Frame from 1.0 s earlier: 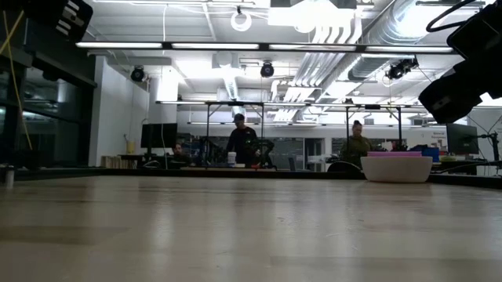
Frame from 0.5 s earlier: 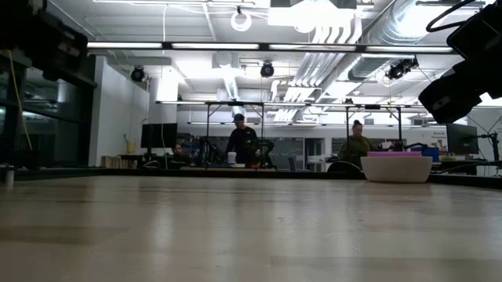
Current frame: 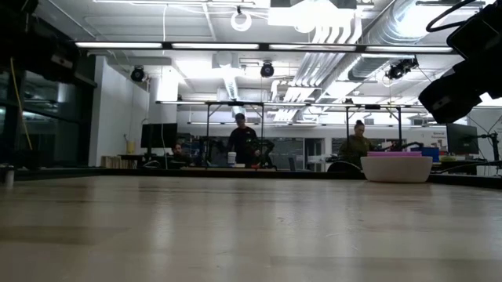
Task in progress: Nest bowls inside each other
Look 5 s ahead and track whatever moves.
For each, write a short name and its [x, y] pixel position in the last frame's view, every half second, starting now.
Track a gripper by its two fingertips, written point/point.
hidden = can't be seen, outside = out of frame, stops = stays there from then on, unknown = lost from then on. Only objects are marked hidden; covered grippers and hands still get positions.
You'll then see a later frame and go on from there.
robot's left gripper: [60, 19]/outside outside [8, 7]/outside outside stops

